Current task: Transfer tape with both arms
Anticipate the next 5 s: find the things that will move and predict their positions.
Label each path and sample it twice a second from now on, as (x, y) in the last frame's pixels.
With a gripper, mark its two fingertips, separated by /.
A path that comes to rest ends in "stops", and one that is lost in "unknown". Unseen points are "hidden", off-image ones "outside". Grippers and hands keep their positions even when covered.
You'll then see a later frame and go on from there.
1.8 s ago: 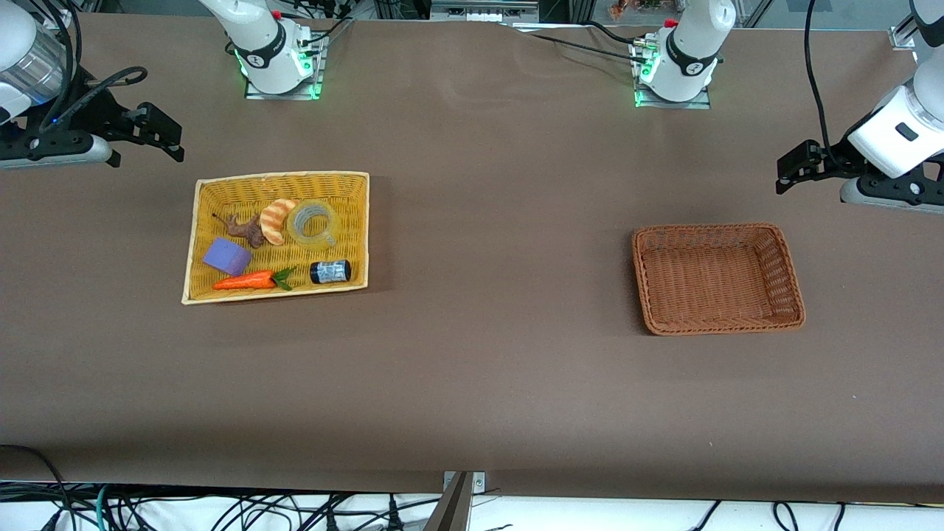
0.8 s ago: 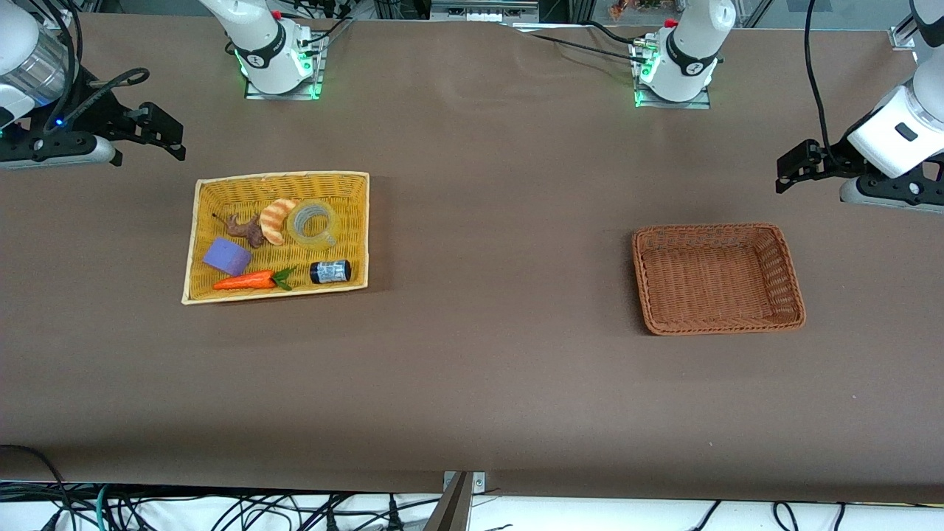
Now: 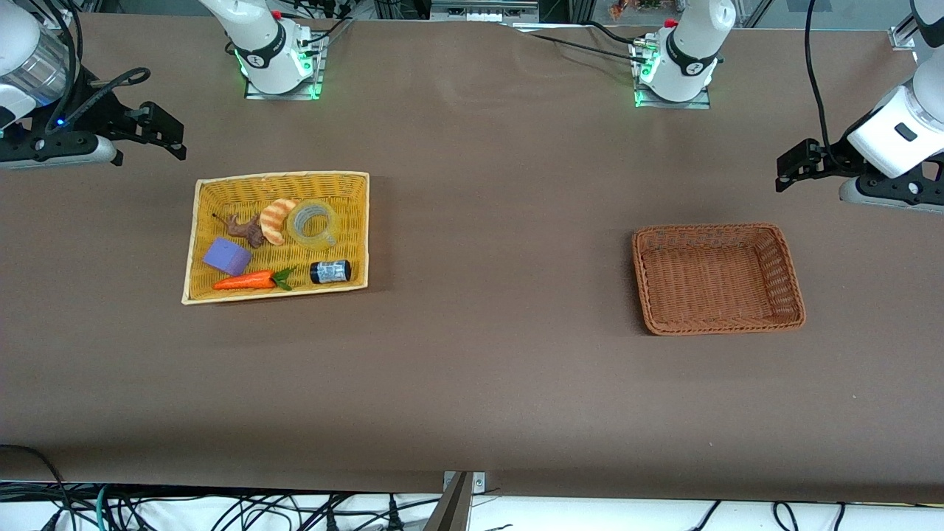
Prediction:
yellowish tape roll: (311, 223) (311, 223) (311, 223) (311, 223) (311, 223) (311, 223) (311, 223) (313, 225) (300, 221) (338, 223) (423, 233)
robot's right gripper: (124, 160)/(181, 155) (125, 160)/(183, 155) (137, 162)/(193, 156) (176, 186)/(226, 181) (240, 210)/(283, 205) (268, 228)/(305, 223) (280, 230)/(312, 226) (294, 229)/(303, 228) (277, 228)/(286, 227) (290, 218)/(300, 218) (422, 226)/(432, 227)

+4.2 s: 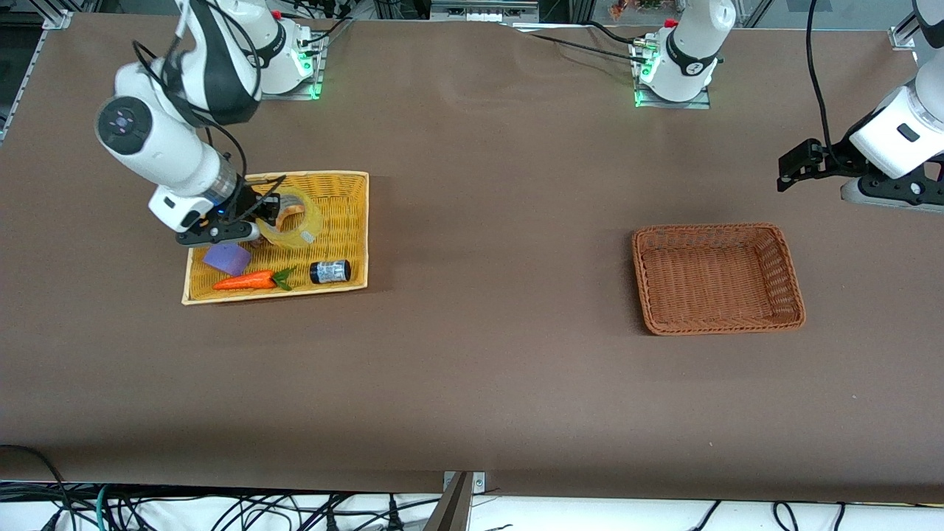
yellowish tape roll: (289, 217) (373, 227) (458, 237) (534, 246) (534, 246) (534, 246) (534, 246) (534, 246) hidden hidden hidden
robot's left gripper: (781, 186)/(838, 194) (781, 186)/(838, 194) (781, 186)/(839, 194) (781, 186)/(839, 194) (779, 185)/(836, 193) (687, 171)/(737, 190) (567, 217)/(604, 242) (535, 242)/(564, 267) (548, 252)/(559, 263) (573, 248)/(580, 254) (690, 249)/(699, 254)
robot's right gripper: (262, 222)/(272, 221) (345, 219)/(355, 219) (462, 228)/(471, 230) (510, 238)/(518, 240) (491, 250)/(521, 258) (370, 256)/(418, 266) (172, 214)/(227, 218) (109, 194)/(166, 194) (118, 194)/(174, 193) stops

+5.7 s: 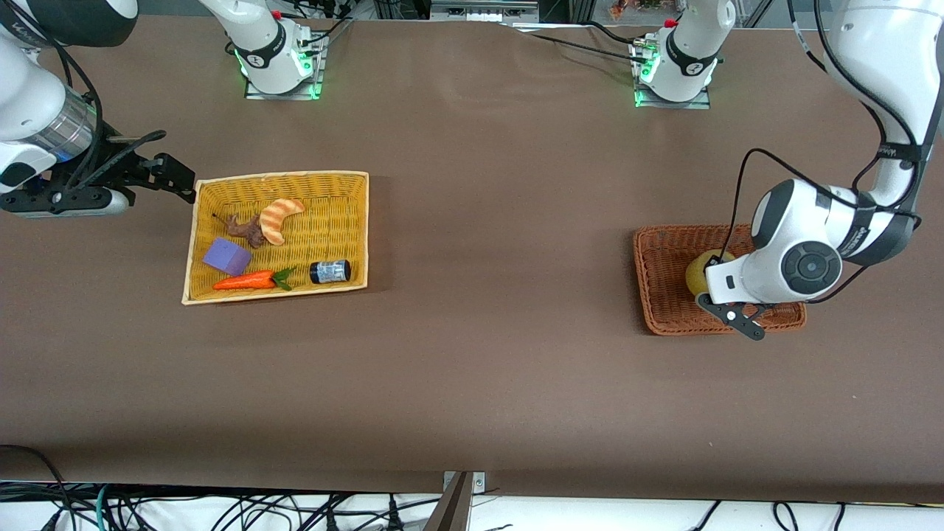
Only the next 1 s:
robot's left gripper: (714, 276)/(736, 290) (735, 253)/(787, 275) (802, 230)/(862, 237)

